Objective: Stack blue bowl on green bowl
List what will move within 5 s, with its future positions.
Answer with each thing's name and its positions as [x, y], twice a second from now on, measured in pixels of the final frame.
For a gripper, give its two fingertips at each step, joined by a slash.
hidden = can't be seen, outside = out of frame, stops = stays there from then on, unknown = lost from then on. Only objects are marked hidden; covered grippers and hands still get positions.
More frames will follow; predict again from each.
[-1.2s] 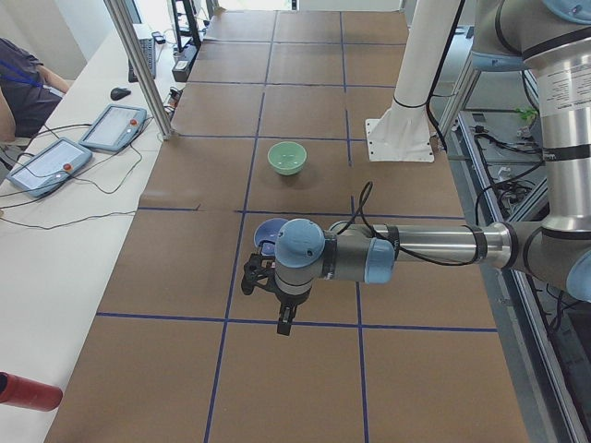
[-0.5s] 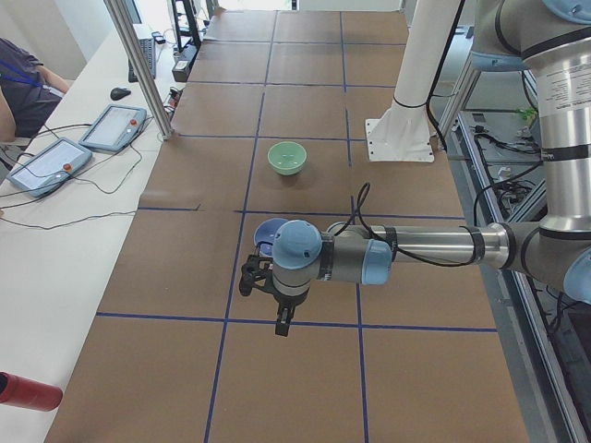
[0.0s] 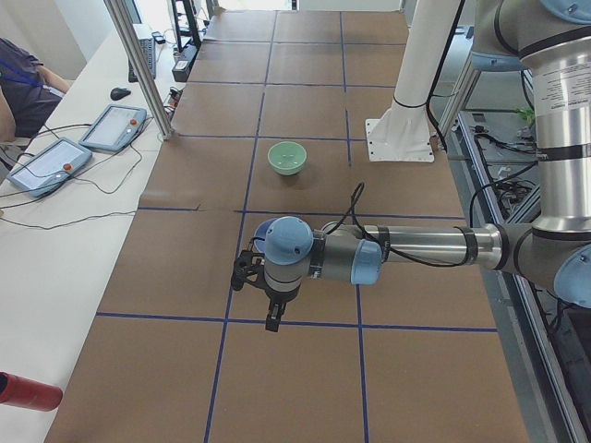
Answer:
blue bowl: [275, 239] hidden hidden [274, 235] [272, 221] [269, 207] [273, 174] [279, 148] [285, 152] stops
robot's left gripper: [273, 322]/[283, 289] [271, 292]/[276, 262] [275, 270]/[276, 244] [275, 266]/[275, 246] [276, 259]/[276, 258] [273, 229]/[273, 228] [271, 175]/[271, 174] [290, 161]/[290, 160] [294, 162]/[294, 161] [296, 166]/[296, 165] [298, 165]/[290, 151]

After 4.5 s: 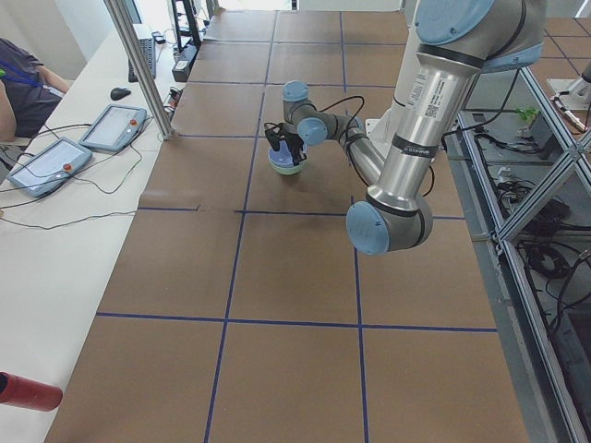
robot's left gripper: [296, 166]/[296, 165] [298, 166]/[291, 152] [279, 179]/[274, 159] [262, 241]/[268, 217] [282, 324]/[288, 291] [288, 336]/[294, 301] [287, 335]/[294, 301] [281, 328]/[290, 294] stops

